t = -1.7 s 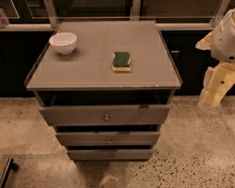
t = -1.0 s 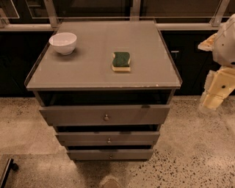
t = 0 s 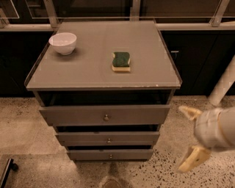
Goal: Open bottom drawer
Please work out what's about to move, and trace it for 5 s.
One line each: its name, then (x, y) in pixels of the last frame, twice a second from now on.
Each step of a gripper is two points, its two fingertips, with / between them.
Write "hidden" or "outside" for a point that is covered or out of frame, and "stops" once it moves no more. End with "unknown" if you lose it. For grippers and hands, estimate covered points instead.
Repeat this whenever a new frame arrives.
robot gripper with yellow fingers: (180, 108)/(179, 171) (170, 121)/(168, 179) (160, 134)/(156, 187) (162, 139)/(156, 187) (164, 144)/(158, 187) (161, 151)/(155, 187) (157, 157)/(152, 187) (155, 159)/(149, 187) (152, 161)/(144, 187) (148, 165)/(140, 183) (145, 169)/(142, 177)

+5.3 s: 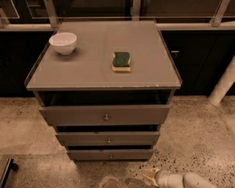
robot gripper with yellow fingers: (144, 171)/(143, 174) (142, 166)/(141, 169) (141, 161)/(140, 163) (139, 156)/(138, 158) (137, 151)/(136, 153) (137, 148)/(136, 150) (137, 147)/(136, 148) stops

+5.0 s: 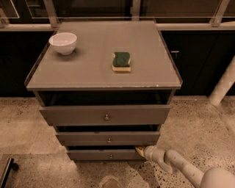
grey drawer with metal knob: (110, 153) (110, 154) (110, 156) (110, 157) (110, 159) (110, 160) (110, 160) (110, 160) (110, 160) (110, 161) (110, 163)
robot gripper with yellow fingers: (136, 146)/(135, 148) (134, 147)/(133, 149) (133, 148)/(132, 150) (133, 150)/(133, 151) (135, 152)/(134, 154) (136, 155)/(136, 157) (137, 156)/(136, 158) (138, 153)/(138, 155) (140, 151)/(139, 153) (136, 154)/(135, 156) (134, 158)/(133, 160)

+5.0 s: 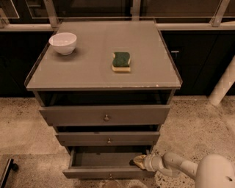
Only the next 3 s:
robot gripper with yellow fingers: (134, 158)/(133, 160) (137, 164)/(136, 166) (139, 166)/(139, 168) (142, 167)/(141, 168) (149, 163)/(148, 165) (150, 164)/(149, 166) (151, 159)/(146, 171)

